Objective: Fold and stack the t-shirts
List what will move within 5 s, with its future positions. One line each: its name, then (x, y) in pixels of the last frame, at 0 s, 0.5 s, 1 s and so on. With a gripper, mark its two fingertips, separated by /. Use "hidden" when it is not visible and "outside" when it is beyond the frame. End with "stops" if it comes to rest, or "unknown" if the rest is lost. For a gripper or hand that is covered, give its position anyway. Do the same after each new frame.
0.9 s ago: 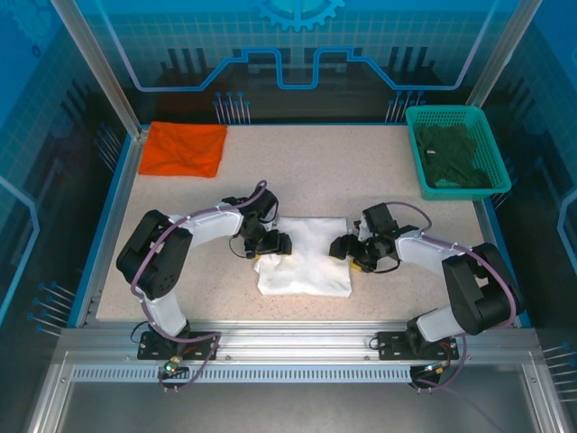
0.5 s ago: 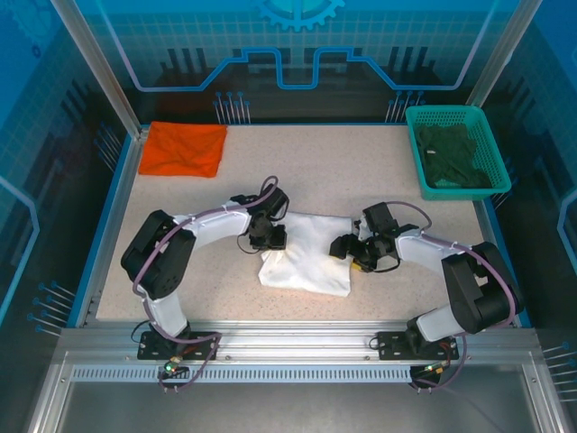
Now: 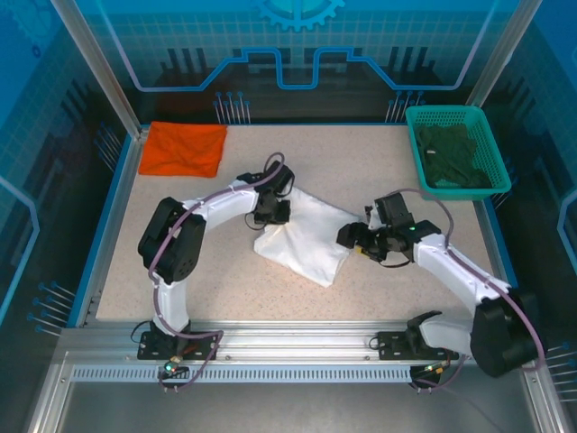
folded white t-shirt: (307, 235) (293, 191) (275, 176) (256, 162) (237, 149) (218, 141) (194, 135) (191, 146) stops
robot's left gripper: (278, 221)/(279, 221) (271, 171)/(272, 171) (253, 153)/(255, 154) (237, 140)/(239, 141) (213, 128)/(214, 128) (200, 116)/(201, 117) (173, 116)/(175, 117) (126, 118)/(159, 118) (140, 145)/(168, 125) (143, 226)/(172, 208) (154, 250)/(183, 236)
robot's right gripper: (339, 241)/(356, 250) (356, 245)/(375, 255) (368, 251)/(389, 260) (363, 252)/(384, 260) (360, 252)/(382, 259) (355, 252)/(377, 258) (353, 249)/(376, 255) (354, 244)/(378, 250) (368, 216)/(399, 223) (383, 212)/(419, 217) (393, 240)/(428, 239)

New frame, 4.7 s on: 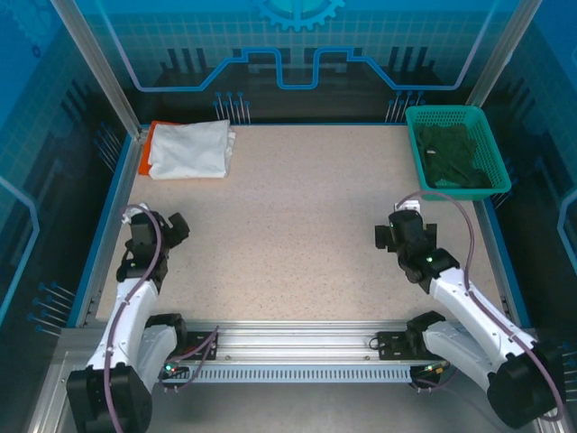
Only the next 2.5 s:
robot's left gripper: (145, 237)/(174, 220) (159, 243)/(188, 230) (177, 205)/(206, 199) (192, 211)/(222, 211) (188, 200)/(218, 200) (188, 200)/(218, 200)
robot's right gripper: (386, 228)/(421, 227) (392, 237)/(426, 236) (376, 211)/(407, 208) (373, 211)/(404, 206) (373, 198)/(404, 193) (373, 201)/(403, 196)

